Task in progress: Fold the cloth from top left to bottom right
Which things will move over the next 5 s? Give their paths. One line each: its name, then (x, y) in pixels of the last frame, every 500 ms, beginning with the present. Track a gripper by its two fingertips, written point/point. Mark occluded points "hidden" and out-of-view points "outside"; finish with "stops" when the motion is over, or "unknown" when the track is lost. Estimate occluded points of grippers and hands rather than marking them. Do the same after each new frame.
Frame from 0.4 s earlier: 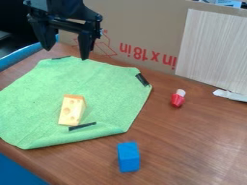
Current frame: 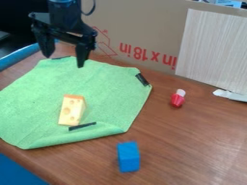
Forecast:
black robot gripper: (47, 57)/(80, 67) (48, 50)/(75, 60) (49, 43)/(69, 52) (47, 43)/(63, 52) (44, 48)/(55, 57) (48, 52)/(57, 59) (49, 56)/(58, 64) (53, 60)/(59, 65) (56, 60)/(58, 63) (59, 55)/(61, 57) (66, 76)/(65, 80)

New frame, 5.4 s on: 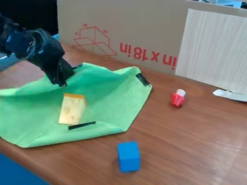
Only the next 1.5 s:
green cloth: (71, 105) (71, 108) (71, 110) (70, 111)
black robot gripper: (68, 78)/(65, 84) (61, 92)/(57, 98) (55, 104)/(51, 109) (53, 114)/(48, 117)

